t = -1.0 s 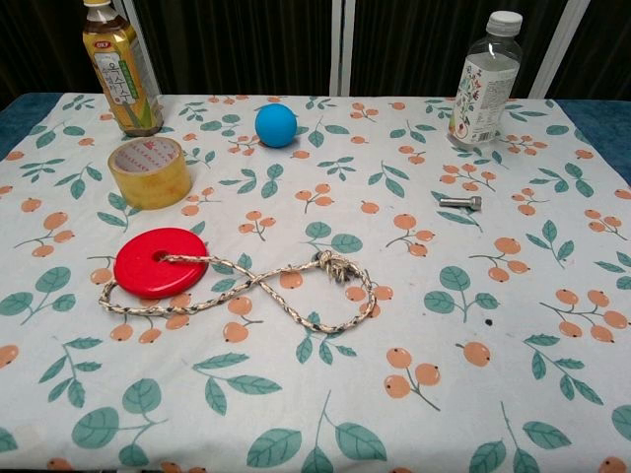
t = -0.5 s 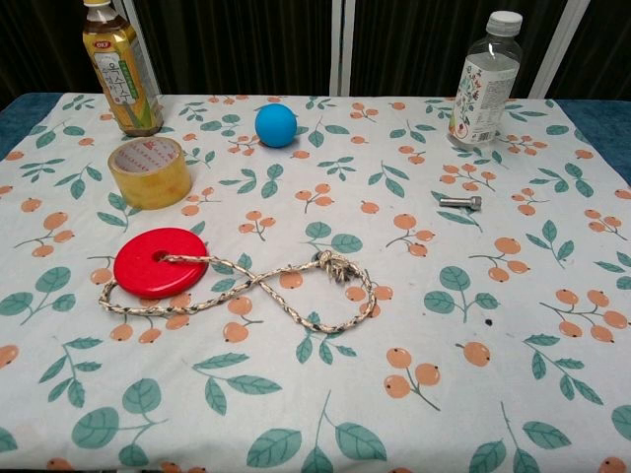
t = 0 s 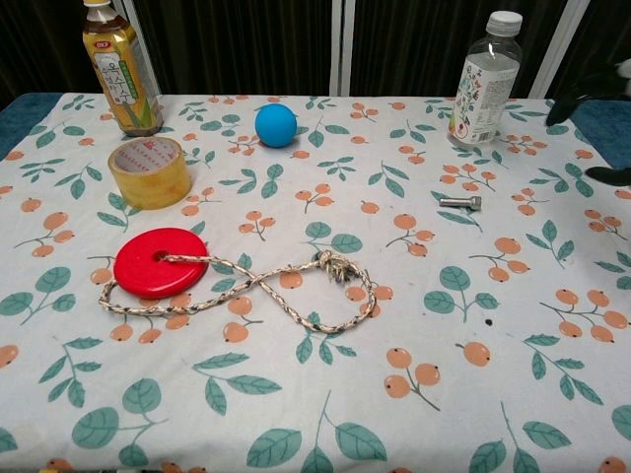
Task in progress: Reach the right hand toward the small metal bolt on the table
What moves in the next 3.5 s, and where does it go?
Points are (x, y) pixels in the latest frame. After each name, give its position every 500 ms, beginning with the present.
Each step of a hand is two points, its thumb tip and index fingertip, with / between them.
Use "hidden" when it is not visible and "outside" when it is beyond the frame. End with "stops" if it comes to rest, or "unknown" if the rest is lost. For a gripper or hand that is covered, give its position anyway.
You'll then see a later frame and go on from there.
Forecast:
robot hand: (587, 172)/(549, 123) (466, 199)/(452, 181) (447, 208)/(436, 198) (451, 206)/(440, 201) (461, 196)/(449, 189) (472, 189)/(462, 184) (471, 187)/(458, 183) (500, 150)/(474, 127)

